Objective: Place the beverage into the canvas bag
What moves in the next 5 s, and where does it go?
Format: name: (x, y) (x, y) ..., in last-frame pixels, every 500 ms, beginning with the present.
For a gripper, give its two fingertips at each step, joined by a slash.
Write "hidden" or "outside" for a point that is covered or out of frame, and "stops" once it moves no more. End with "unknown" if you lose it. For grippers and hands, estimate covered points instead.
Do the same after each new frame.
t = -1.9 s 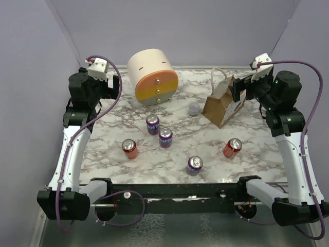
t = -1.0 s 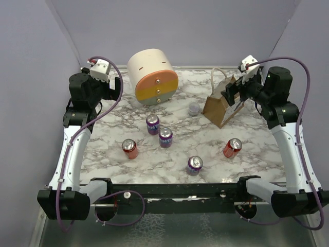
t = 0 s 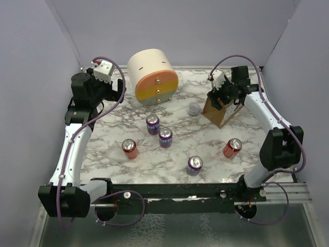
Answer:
brown canvas bag: (224, 102) (219, 109) (208, 117) (202, 119) stops
red soda can: (232, 148) (232, 148) (232, 148) (232, 148) (232, 148) (232, 148) (232, 148) (232, 148) (232, 148) (232, 148) (235, 141)
robot's left gripper: (106, 80)/(126, 88) (108, 81)/(126, 89) (110, 84)/(128, 91) (110, 84)/(128, 92) (114, 86)/(131, 95) (116, 86)/(133, 96) (117, 89)/(133, 99) (119, 91)/(134, 101) (119, 91)/(134, 101) (119, 91)/(134, 101) (126, 91)/(141, 102)
robot's right gripper: (211, 105)/(220, 94) (208, 107)/(209, 106) (196, 116)/(197, 116) (184, 117)/(186, 115) (180, 118)/(189, 109) (190, 116)/(199, 101) (214, 129)/(224, 112) (224, 148)/(235, 134) (226, 150)/(239, 138) (229, 148)/(239, 139) (230, 147)/(239, 139)

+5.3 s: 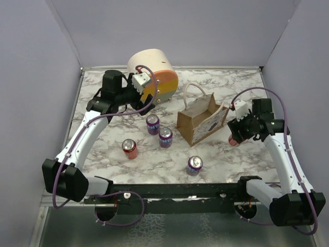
red soda can: (237, 137) (242, 108) (235, 95) (222, 89) (210, 99) (214, 106) (212, 108) (203, 112) (198, 119) (196, 123) hidden
robot's left gripper: (144, 91)/(155, 106) (176, 101)/(176, 121) (190, 108)/(185, 125) (192, 115)/(186, 127) (190, 120)/(187, 127) (189, 128)/(188, 129) (189, 130)/(189, 131) (189, 131)/(188, 132) (190, 130)/(189, 132) (190, 129)/(187, 133) (187, 128)/(183, 134)
robot's right gripper: (234, 136)/(245, 129) (242, 105)/(256, 98) (234, 88)/(247, 81) (221, 87)/(231, 80) (205, 99)/(213, 92) (212, 104)/(221, 97) (213, 104)/(223, 97) (199, 111)/(207, 102) (196, 119)/(203, 110) (192, 123)/(199, 115) (190, 123)/(198, 115)

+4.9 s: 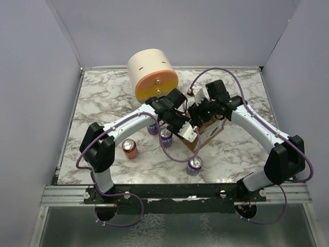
robot's left gripper: (188, 127)/(183, 134) (186, 129)/(185, 131) (187, 129)/(186, 130) (187, 129)/(186, 130) (187, 129)/(186, 130) (186, 130)/(186, 130) (186, 130)/(185, 131) (186, 130)/(185, 132) (191, 123)/(183, 137) (184, 113)/(178, 131) (146, 93)/(153, 110)
robot's right gripper: (191, 124)/(198, 115) (188, 125)/(195, 117) (186, 129)/(193, 122) (184, 128)/(192, 121) (183, 128)/(192, 120) (183, 127)/(192, 119) (183, 122)/(193, 114) (186, 116)/(197, 107) (194, 106)/(205, 96) (205, 106)/(216, 94) (194, 137)/(194, 117)

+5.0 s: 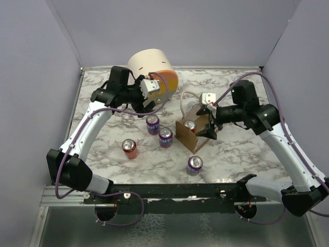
purple soda can: (194, 166) (194, 166) (194, 166) (192, 164) (188, 143) (192, 119) (203, 109) (205, 110) (207, 110) (209, 110) (210, 114)
robot's left gripper: (148, 94)/(154, 111) (133, 86)/(143, 101) (134, 89)/(144, 104) (136, 90)/(145, 105) (140, 94)/(146, 109) (150, 100)/(152, 113) (182, 112)/(178, 126) (198, 130)/(192, 142) (204, 132)/(202, 145) (203, 140)/(204, 144) (199, 149)/(198, 151)
robot's right gripper: (195, 134)/(196, 115) (193, 170)/(186, 152) (196, 172)/(190, 155) (195, 171)/(191, 158) (184, 153)/(182, 138) (196, 118)/(200, 105) (202, 112)/(209, 101) (204, 111)/(212, 101) (206, 113)/(214, 105) (209, 113)/(218, 104) (210, 117)/(217, 108)

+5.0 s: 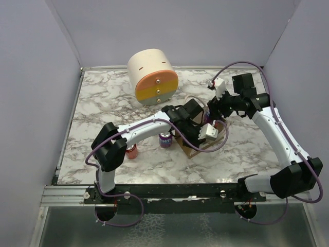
purple soda can: (210, 114) (210, 120) (209, 122) (207, 123) (205, 125) (201, 127) hidden hidden hidden hidden hidden
robot's left gripper: (199, 149)/(198, 151) (195, 152)/(192, 159) (194, 147)/(188, 158) (188, 155)/(185, 160) (189, 154)/(186, 160) stops
robot's right gripper: (210, 117)/(217, 107) (209, 124)/(215, 113) (207, 128)/(212, 118) (207, 127)/(212, 117) (204, 129)/(209, 118) (201, 134)/(206, 123) (200, 133)/(205, 123) (198, 133)/(204, 123) stops

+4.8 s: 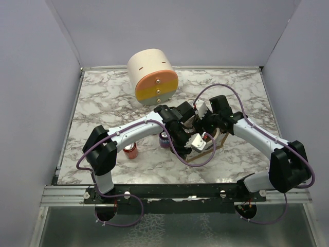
robot's left gripper: (190, 153)/(186, 160) (190, 153)/(186, 160) (190, 153)/(185, 160) (190, 153)/(186, 160) (191, 152)/(186, 160) (191, 152)/(187, 160) (194, 146)/(189, 156) (190, 132)/(185, 146) (162, 113)/(163, 131) (160, 118)/(161, 135) (166, 121)/(164, 138)
robot's right gripper: (196, 133)/(203, 124) (196, 132)/(203, 124) (195, 132)/(203, 123) (195, 132)/(203, 123) (194, 131)/(203, 120) (195, 127)/(204, 114) (196, 121)/(205, 108) (201, 116)/(211, 103) (204, 114)/(215, 100) (208, 113)/(219, 100) (210, 116)/(221, 103)

